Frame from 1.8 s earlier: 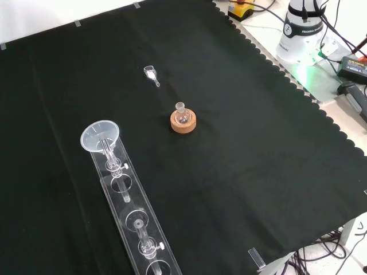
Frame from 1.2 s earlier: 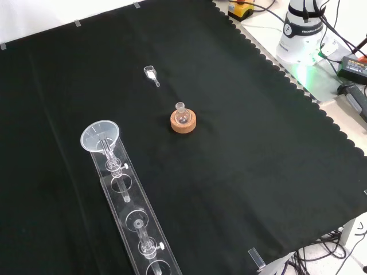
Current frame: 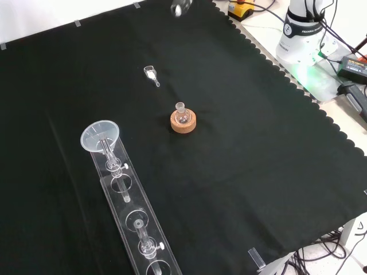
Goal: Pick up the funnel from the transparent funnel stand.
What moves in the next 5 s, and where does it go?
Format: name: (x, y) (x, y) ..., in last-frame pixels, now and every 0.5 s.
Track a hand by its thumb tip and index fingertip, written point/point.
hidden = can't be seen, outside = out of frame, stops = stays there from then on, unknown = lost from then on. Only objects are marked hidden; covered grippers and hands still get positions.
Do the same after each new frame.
translucent plastic funnel: (101, 139) (101, 139) (101, 139) (101, 139) (101, 139) (101, 139) (102, 139) (103, 139) (102, 140) (102, 141) (99, 146)
five-fingered robot hand: (177, 15)/(118, 0) (157, 49)/(92, 28) (139, 86)/(70, 65) (130, 116)/(63, 102) (128, 130)/(64, 121) (124, 144)/(63, 138) (126, 150)/(68, 146) (131, 145)/(73, 142) (134, 150)/(75, 147) (134, 158)/(77, 148) (130, 162)/(74, 146)

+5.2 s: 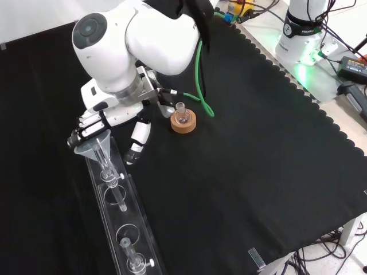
translucent plastic funnel: (96, 149) (96, 148) (96, 149) (95, 148) (96, 148) (97, 149) (98, 149) (100, 150) (102, 150) (107, 148) (105, 134)
five-fingered robot hand: (128, 164)/(72, 147) (116, 159)/(67, 142) (114, 156)/(67, 139) (105, 149)/(54, 134) (107, 151)/(57, 142) (111, 156)/(57, 150) (118, 164)/(61, 156) (122, 170)/(66, 157) (117, 171)/(69, 152) (119, 170)/(79, 147) (116, 156)/(79, 130)

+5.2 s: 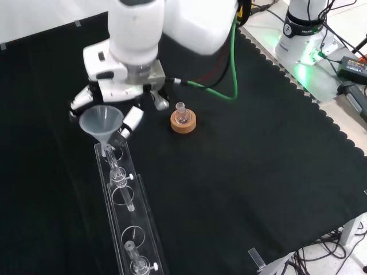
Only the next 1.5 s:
translucent plastic funnel: (102, 126) (110, 80) hidden hidden
five-fingered robot hand: (112, 147)/(75, 120) (120, 101)/(82, 70) outside outside

